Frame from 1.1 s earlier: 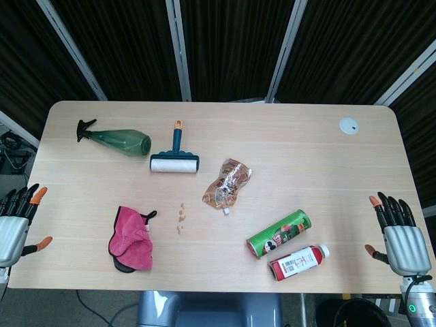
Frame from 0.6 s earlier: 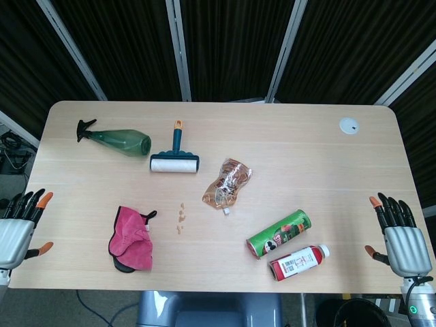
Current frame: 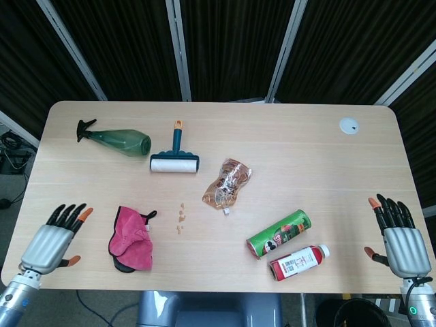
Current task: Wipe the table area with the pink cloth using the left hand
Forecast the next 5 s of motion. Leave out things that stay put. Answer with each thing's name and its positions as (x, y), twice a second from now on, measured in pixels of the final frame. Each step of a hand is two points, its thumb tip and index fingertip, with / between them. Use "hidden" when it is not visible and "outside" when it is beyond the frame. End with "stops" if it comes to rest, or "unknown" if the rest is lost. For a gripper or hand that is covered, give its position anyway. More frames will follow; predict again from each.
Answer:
pink cloth: (131, 239) (131, 239) (132, 240) (135, 247) (163, 229) (190, 216) (179, 210) (153, 203) (170, 214) (195, 237) (189, 221)
left hand: (80, 257)/(92, 208) (118, 276)/(134, 234) (129, 266)/(142, 234) (134, 255)/(141, 240) (161, 234)/(168, 220) (191, 223)/(198, 211) (181, 216)/(187, 204) (153, 209)/(158, 196) (170, 223)/(175, 210) (194, 243)/(201, 228) (190, 228)/(196, 214)

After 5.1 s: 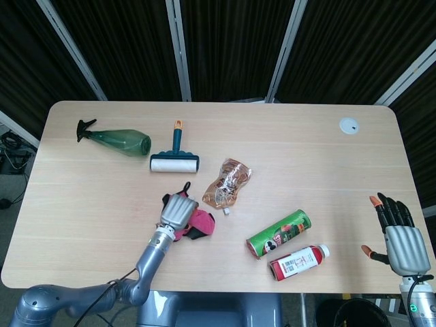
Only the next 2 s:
pink cloth: (187, 217) (159, 202) (130, 197) (114, 207) (116, 211)
left hand: (189, 223)/(194, 211) (157, 209)/(161, 194) (126, 201)/(128, 182) (105, 206)/(109, 175) (87, 217)/(83, 171)

